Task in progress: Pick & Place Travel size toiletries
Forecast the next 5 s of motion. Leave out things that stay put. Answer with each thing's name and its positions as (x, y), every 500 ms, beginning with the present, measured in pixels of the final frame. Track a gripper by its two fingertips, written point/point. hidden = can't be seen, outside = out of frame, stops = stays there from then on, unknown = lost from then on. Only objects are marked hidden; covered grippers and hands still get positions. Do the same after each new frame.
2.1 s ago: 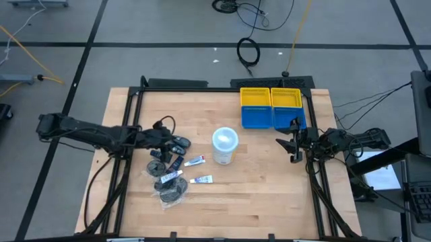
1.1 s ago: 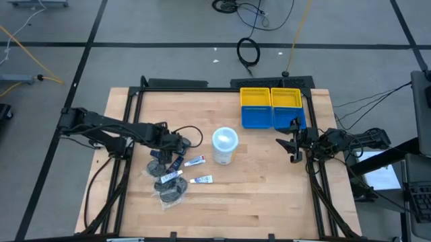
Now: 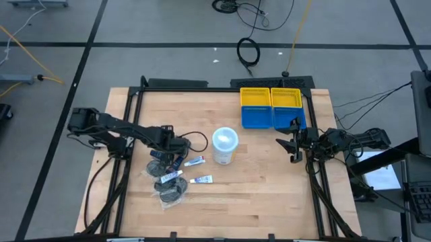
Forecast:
grey roll-on deodorant: (174, 148) (174, 147) (174, 146) (178, 144) (197, 136) (214, 130) (221, 134) (228, 137) stops
robot's left gripper: (170, 141)/(170, 153) (171, 143)/(170, 154) (168, 146)/(167, 154) (171, 138)/(173, 146) (198, 125)/(200, 134) (221, 129)/(222, 139) (230, 135)/(230, 145) (231, 134)/(231, 144) stops
robot's right gripper: (273, 142)/(274, 133) (273, 142)/(274, 133) (273, 142)/(274, 133) (273, 142)/(274, 133) (275, 140)/(275, 131) (263, 139)/(263, 129) (247, 138)/(248, 128) (237, 142)/(238, 130) (236, 143)/(238, 126) (225, 141)/(227, 124) (223, 142)/(224, 131)

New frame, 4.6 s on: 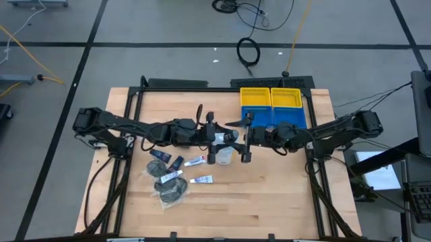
grey roll-on deodorant: (231, 136) (231, 137) (234, 135) (251, 123) hidden hidden hidden hidden hidden hidden hidden
robot's left gripper: (234, 133)/(234, 143) (233, 132)/(234, 144) (231, 130)/(232, 143) (215, 124)/(218, 136) (210, 131)/(213, 144) (205, 134)/(208, 146) (202, 134)/(206, 146) (201, 134)/(205, 146) (201, 134)/(205, 146) (197, 134)/(201, 145) (189, 130)/(194, 140)
robot's right gripper: (223, 140)/(225, 124) (223, 143)/(223, 133) (224, 143)/(224, 132) (240, 128)/(243, 119) (261, 101)/(268, 96) (277, 89)/(285, 86) (281, 89)/(289, 87) (282, 90)/(290, 88) (282, 91)/(290, 89) (276, 92)/(283, 90) (258, 95)/(263, 91)

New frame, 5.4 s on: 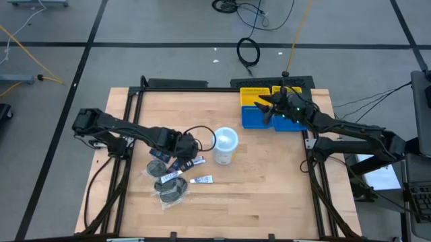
dark blue tube: (176, 164) (176, 164) (176, 164) (176, 164) (174, 164) (176, 159) (178, 150) hidden (223, 135) (228, 136) (233, 137)
robot's left gripper: (181, 148)/(186, 157) (172, 151)/(179, 159) (174, 156)/(181, 163) (177, 157)/(181, 161) (178, 158)/(181, 161) (183, 151)/(186, 154) (188, 139)/(191, 143) (211, 130)/(213, 136) (229, 130)/(230, 137) (232, 132)/(232, 139) (238, 134)/(238, 141)
robot's right gripper: (254, 102)/(258, 96) (251, 109)/(254, 103) (250, 111)/(253, 105) (250, 110)/(253, 104) (250, 110)/(253, 104) (250, 110)/(253, 104) (250, 110)/(253, 104) (248, 113)/(251, 106) (248, 127)/(248, 119) (240, 137)/(239, 126) (234, 144)/(231, 130)

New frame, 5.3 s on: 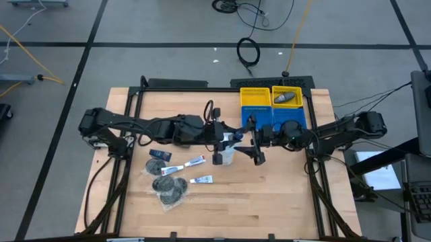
dark blue tube: (236, 137) (239, 138) (240, 138) (240, 138) (241, 137) (246, 117) (266, 108) (279, 109) hidden hidden hidden
robot's left gripper: (242, 133)/(243, 140) (246, 133)/(246, 140) (246, 133)/(246, 140) (246, 129)/(246, 142) (238, 118)/(240, 137) (226, 125)/(228, 142) (219, 133)/(221, 149) (214, 134)/(216, 149) (210, 135)/(212, 150) stops
robot's right gripper: (234, 147)/(232, 132) (234, 147)/(232, 134) (233, 144)/(232, 137) (233, 145)/(232, 137) (234, 143)/(233, 135) (239, 117)/(241, 111) (263, 108)/(267, 103) (280, 112)/(285, 108) (287, 111)/(292, 108) (286, 114)/(291, 111) (285, 116)/(292, 111)

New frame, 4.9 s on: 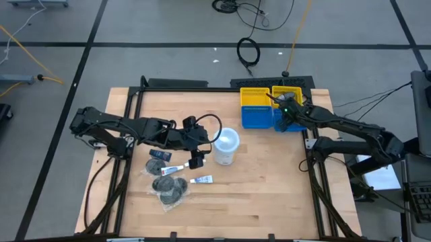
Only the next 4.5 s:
robot's left gripper: (209, 135)/(211, 150) (207, 136)/(210, 150) (195, 126)/(201, 139) (186, 135)/(192, 146) (186, 144)/(191, 155) (185, 152)/(189, 163) (186, 158)/(189, 169) (187, 163)/(188, 168) (185, 163)/(186, 165) (183, 156)/(184, 158)
robot's right gripper: (286, 115)/(291, 111) (285, 116)/(292, 111) (272, 116)/(278, 111) (261, 116)/(265, 110) (254, 121)/(257, 113) (252, 125)/(254, 116) stops

